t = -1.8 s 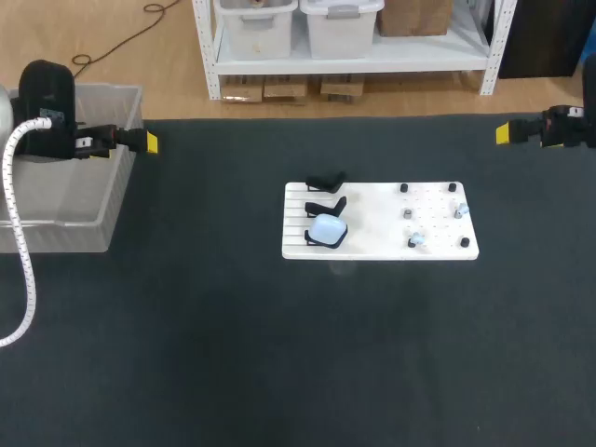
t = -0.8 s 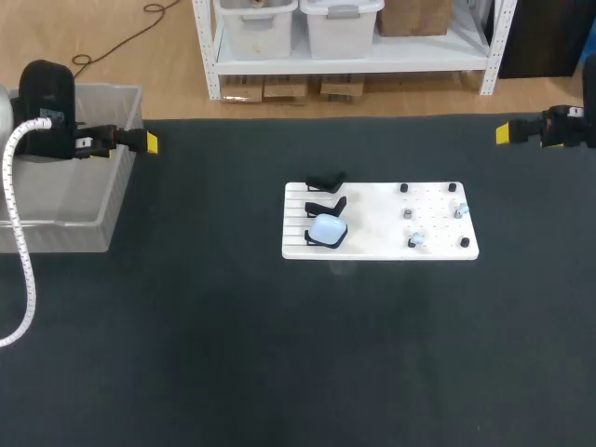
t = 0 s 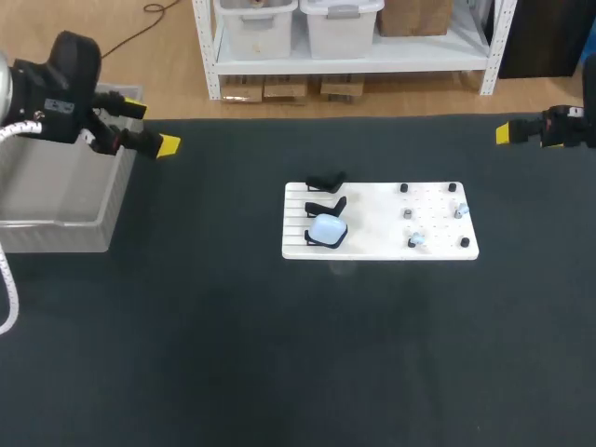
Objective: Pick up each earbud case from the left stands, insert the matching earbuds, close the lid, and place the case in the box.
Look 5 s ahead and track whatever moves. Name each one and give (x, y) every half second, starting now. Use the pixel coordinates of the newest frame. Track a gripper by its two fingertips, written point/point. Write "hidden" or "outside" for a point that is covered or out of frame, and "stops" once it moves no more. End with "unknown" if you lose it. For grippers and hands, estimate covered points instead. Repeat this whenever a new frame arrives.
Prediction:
robot's left gripper: (147, 112)/(175, 144) (192, 130)/(194, 180) (223, 152)/(218, 199) (236, 170)/(229, 215) (236, 171)/(229, 216) (253, 183)/(249, 224) (281, 192)/(272, 233) (295, 209)/(287, 246) (303, 210)/(297, 243) (313, 209)/(308, 237) (319, 214)/(314, 242)

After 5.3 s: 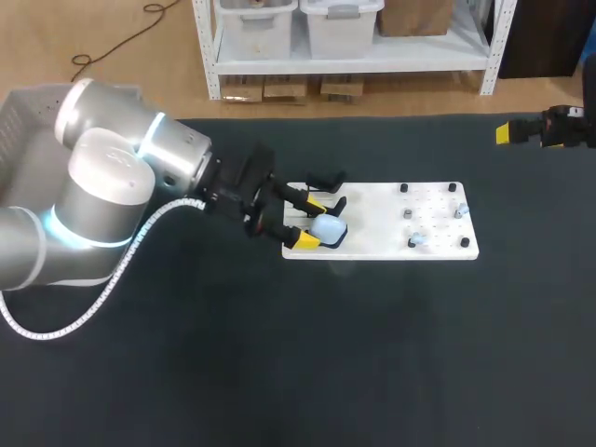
light blue earbud case: (327, 229) (327, 229) (327, 229) (330, 220) (335, 195) (337, 195) (339, 194) (340, 200) (341, 211) (343, 215) (344, 216)
robot's left gripper: (322, 215)/(317, 243) (325, 219)/(321, 241) (327, 221)/(324, 241) (328, 225)/(326, 235) (339, 189)/(336, 202) (341, 187)/(340, 200) (342, 187)/(341, 199) (341, 200)/(340, 212) (343, 210)/(342, 222) (346, 215)/(344, 227) (347, 215)/(345, 227)
robot's right gripper: (500, 139)/(542, 142) (500, 139)/(542, 142) (500, 139)/(542, 142) (500, 139)/(542, 142) (500, 139)/(542, 142) (500, 139)/(542, 142) (500, 139)/(542, 142) (487, 148)/(528, 145) (458, 175)/(497, 165) (428, 208)/(468, 195) (406, 237)/(447, 221)

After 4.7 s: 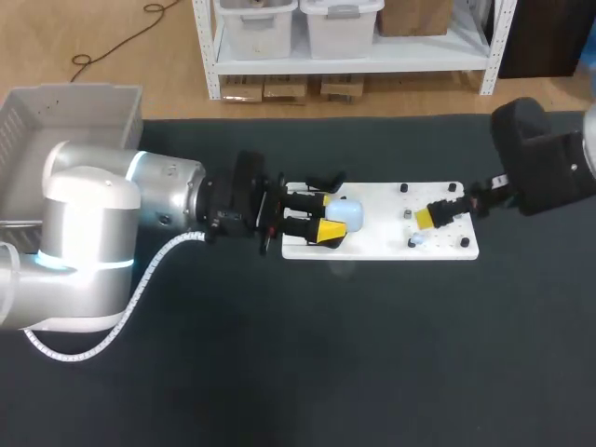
robot's right gripper: (420, 222)/(460, 208) (389, 245)/(431, 226) (353, 251)/(396, 232) (348, 244)/(391, 229) (351, 234)/(394, 221) (352, 231)/(395, 219) (352, 227)/(396, 216) (354, 225)/(398, 214) (354, 222)/(399, 211) (356, 205)/(400, 193) (385, 177)/(432, 164)

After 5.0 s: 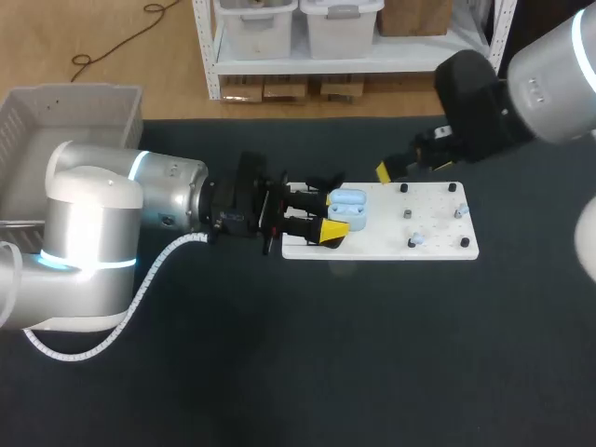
robot's right gripper: (385, 177)/(432, 164) (421, 176)/(469, 157) (446, 184)/(494, 162) (454, 204)/(498, 177) (460, 206)/(491, 186) (459, 211)/(482, 195) (456, 216)/(475, 202) (459, 219)/(478, 206) (459, 218)/(477, 206) (459, 218)/(475, 208) (462, 215)/(469, 211)

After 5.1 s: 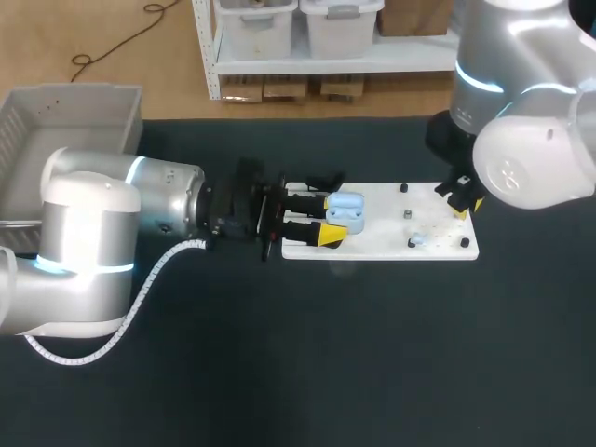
light blue earbud: hidden (464, 187) (443, 180) (429, 175) (400, 178) (380, 183) (363, 189) (354, 193) (353, 199) (349, 198) (347, 200)
robot's right gripper: (462, 215)/(469, 210) (463, 199)/(471, 194) (440, 184)/(451, 181) (425, 182)/(437, 179) (395, 183)/(408, 183) (376, 189)/(388, 190) (360, 194)/(373, 196) (351, 194)/(363, 197) (351, 203)/(362, 206) (348, 203)/(360, 206) (345, 203)/(356, 207)

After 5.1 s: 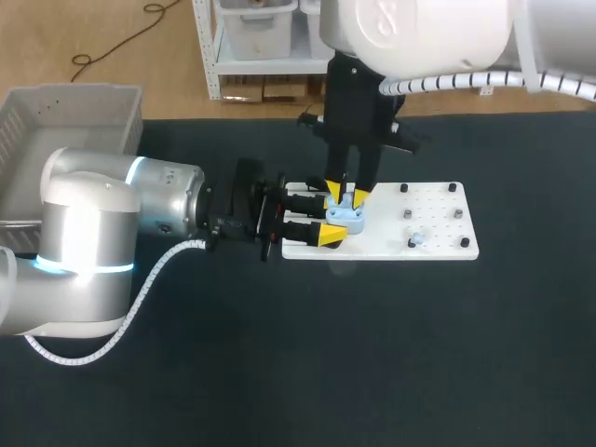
light blue earbud: (346, 200) (348, 204) (350, 204) (352, 207) (353, 212) stops
robot's right gripper: (344, 204)/(356, 208) (345, 208)/(356, 212) (348, 208)/(359, 211) (350, 211)/(361, 214) (339, 213)/(364, 219) (359, 191)/(395, 198) (402, 200)/(450, 209) (421, 219)/(452, 225) (412, 226)/(440, 232) (407, 235)/(433, 241) (413, 241)/(435, 246)

